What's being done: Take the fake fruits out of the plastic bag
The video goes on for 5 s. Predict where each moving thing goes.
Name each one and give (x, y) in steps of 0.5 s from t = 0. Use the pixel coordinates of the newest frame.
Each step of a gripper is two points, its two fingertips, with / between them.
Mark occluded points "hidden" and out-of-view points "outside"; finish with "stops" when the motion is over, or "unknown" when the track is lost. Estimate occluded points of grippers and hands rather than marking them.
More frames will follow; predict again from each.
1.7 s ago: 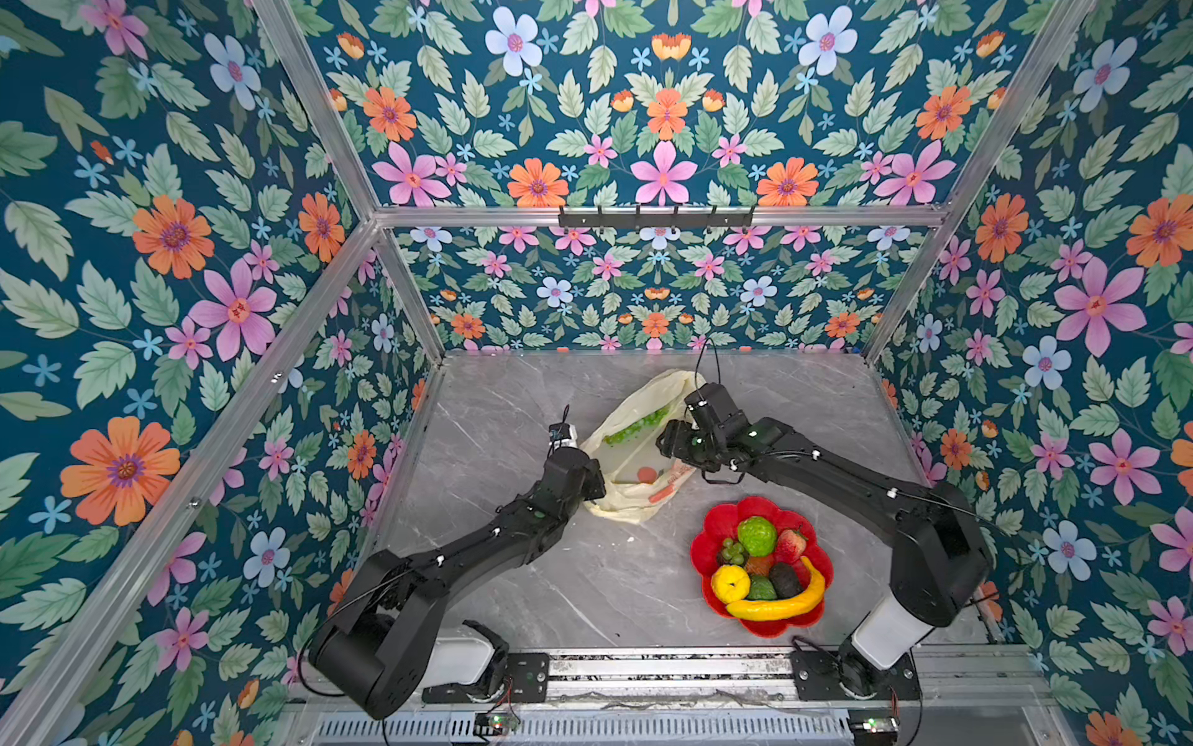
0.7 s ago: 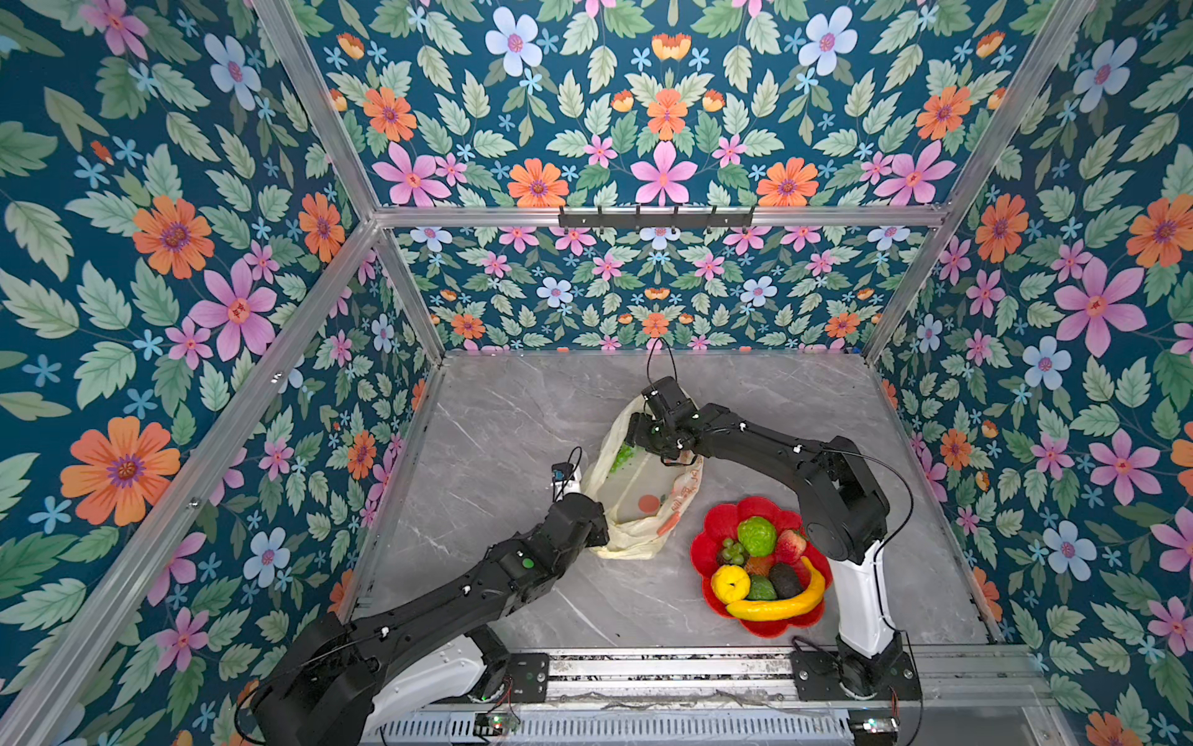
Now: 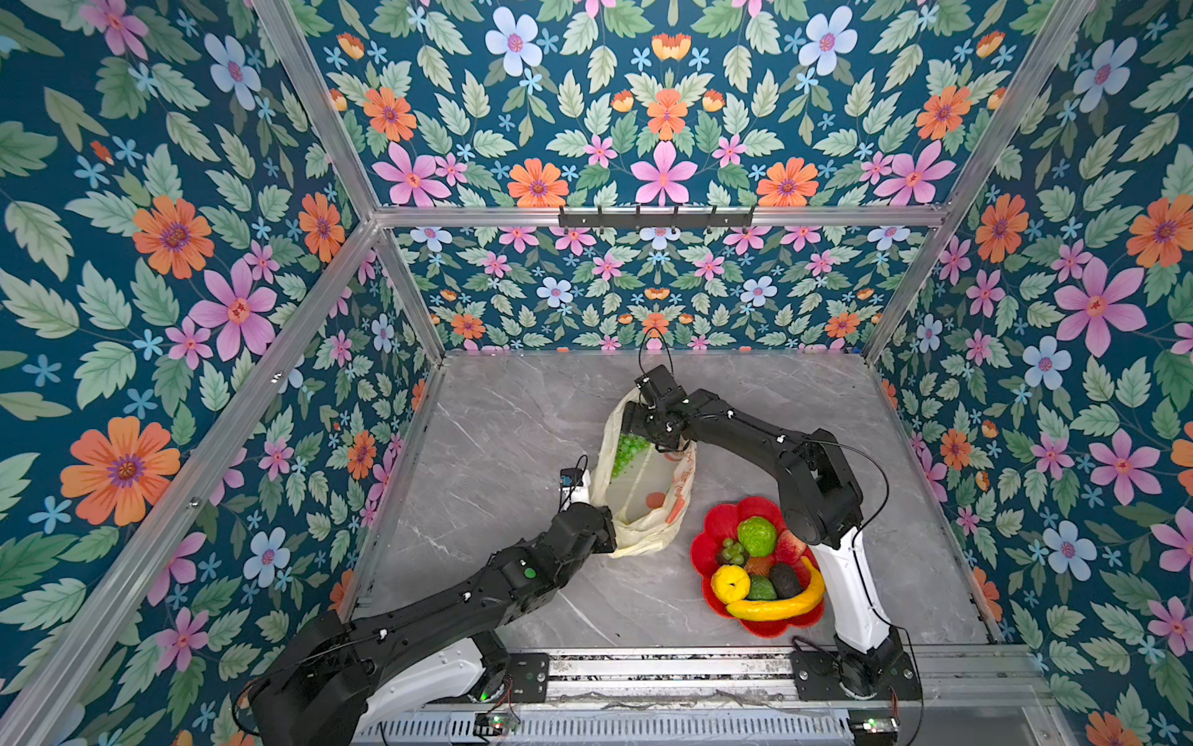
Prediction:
cream plastic bag: (643, 477) (645, 478) (647, 482) (646, 486) (648, 478) (649, 462) (644, 455) stops
green grape bunch: (630, 451) (632, 454) (635, 459) (635, 466) (634, 466) (637, 466) (653, 462) (673, 457) (719, 494) (723, 533) (720, 538)
robot's left gripper: (608, 511)/(608, 511) (625, 516)/(625, 516) (622, 518)/(622, 518) (619, 523)/(619, 523) (614, 512)/(614, 512) (605, 487)/(605, 487) (593, 471)/(593, 471) (584, 469)/(584, 469) stops
robot's right gripper: (623, 423)/(657, 434) (623, 427)/(654, 436) (629, 433)/(650, 439) (632, 435)/(646, 440) (629, 436)/(642, 440) (631, 436)/(645, 440) (643, 429)/(658, 432) (665, 421)/(680, 424) (711, 455)/(727, 459) (712, 496)/(728, 501) (708, 501)/(725, 508)

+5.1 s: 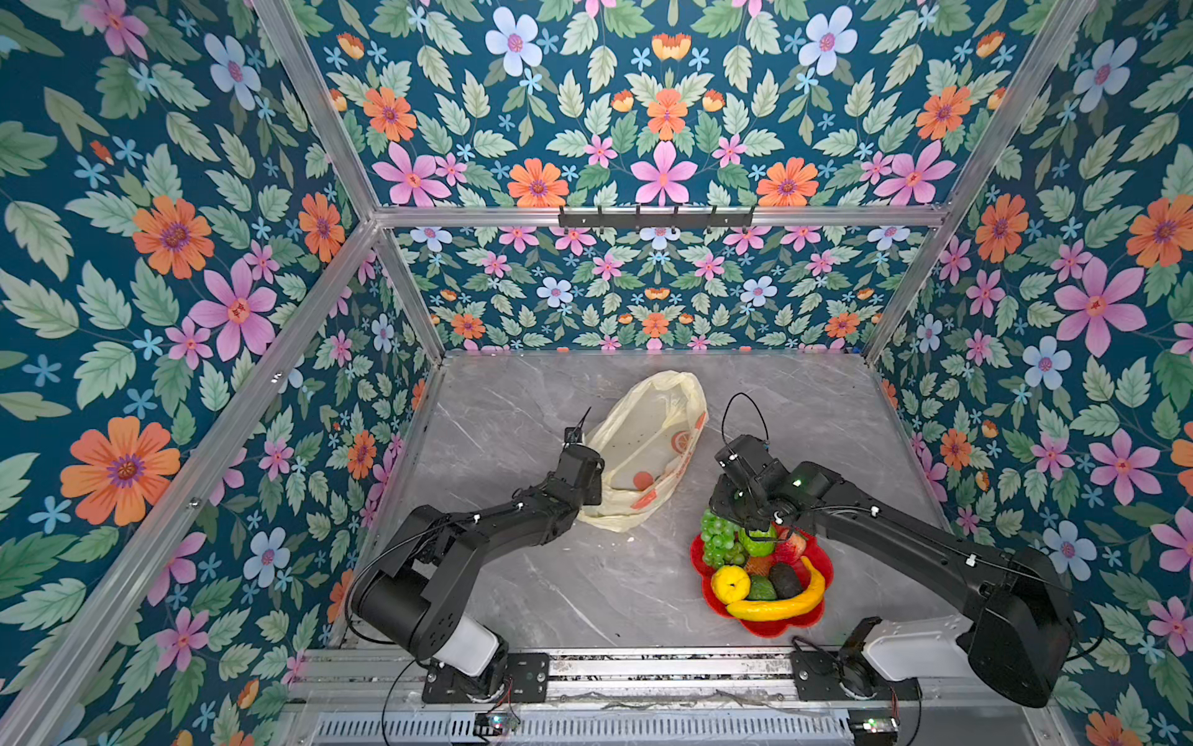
cream plastic bag: (641, 449) (641, 449) (641, 449) (641, 449) (651, 440) (684, 410) (699, 390) stops
robot's left gripper: (583, 475)/(583, 475) (583, 475)/(583, 475) (583, 475)/(583, 475) (583, 475)/(583, 475) (589, 467)/(589, 467) (632, 405)/(632, 405) (637, 359)/(652, 367) (620, 353)/(650, 364) (664, 488)/(692, 504) (678, 538)/(702, 548) (687, 545)/(700, 549)
robot's right gripper: (711, 503)/(728, 510) (718, 511)/(739, 519) (723, 512)/(749, 521) (720, 508)/(757, 523) (728, 492)/(768, 501) (777, 511)/(819, 519) (777, 520)/(817, 531) (774, 520)/(813, 532) stops

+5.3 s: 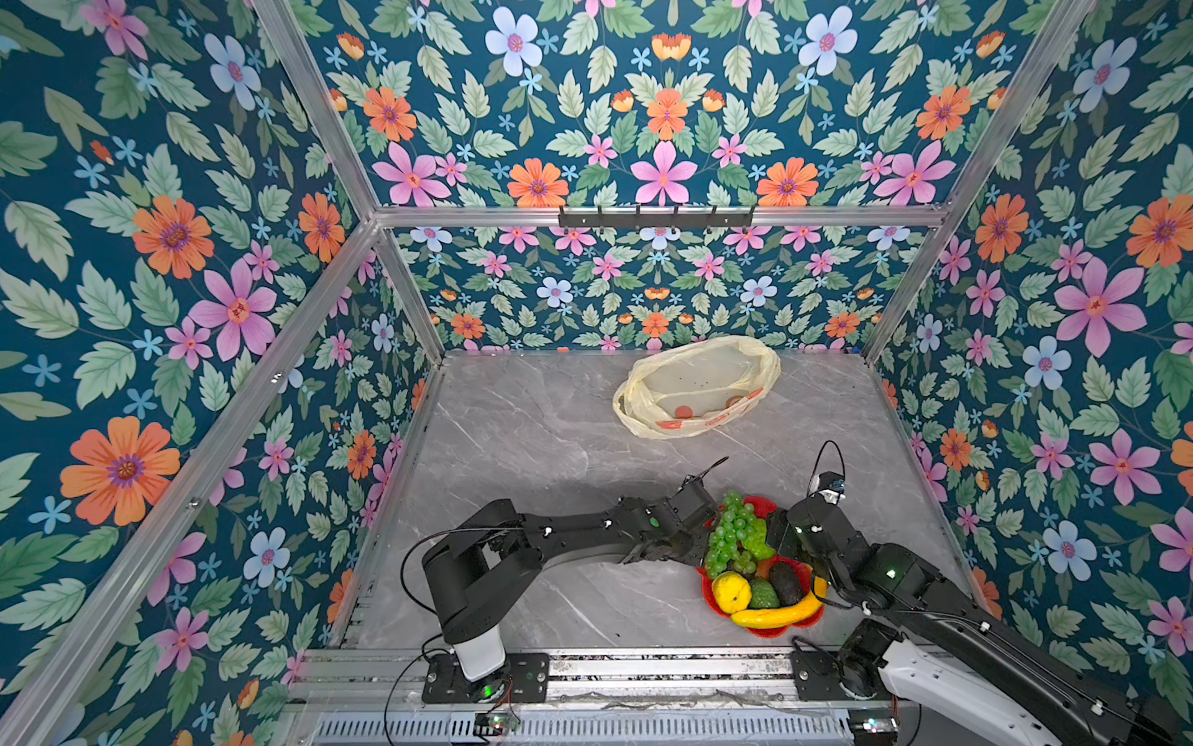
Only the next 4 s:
green grape bunch: (729, 533) (729, 530) (703, 517) (659, 493) (629, 480) stops
red flower-shaped bowl: (761, 565) (761, 565) (736, 545) (694, 513) (664, 494) stops
yellow banana: (790, 606) (787, 608) (762, 584) (723, 544) (696, 518) stops
round yellow fruit: (731, 593) (731, 591) (708, 573) (672, 544) (648, 526) stops
bumpy light green fruit: (759, 539) (757, 537) (733, 518) (688, 491) (658, 474) stops
dark avocado: (785, 584) (785, 584) (761, 558) (717, 522) (689, 500) stops
dark green lime: (762, 595) (762, 595) (740, 573) (700, 539) (674, 517) stops
red apple: hidden hidden (766, 522) (718, 490) (686, 470) stops
robot's left gripper: (692, 546)/(699, 548) (699, 542)/(699, 542) (674, 530)/(674, 530) (623, 507)/(623, 507) (608, 499)/(608, 499) (583, 504)/(603, 501) (518, 465)/(565, 454) (465, 467)/(512, 451) (450, 466)/(497, 453)
robot's right gripper: (766, 519)/(804, 531) (764, 520)/(806, 532) (765, 518)/(807, 532) (766, 517)/(808, 531) (766, 517)/(808, 531) (766, 516)/(808, 530) (775, 491)/(823, 507) (790, 463)/(843, 470) (803, 475)/(855, 483)

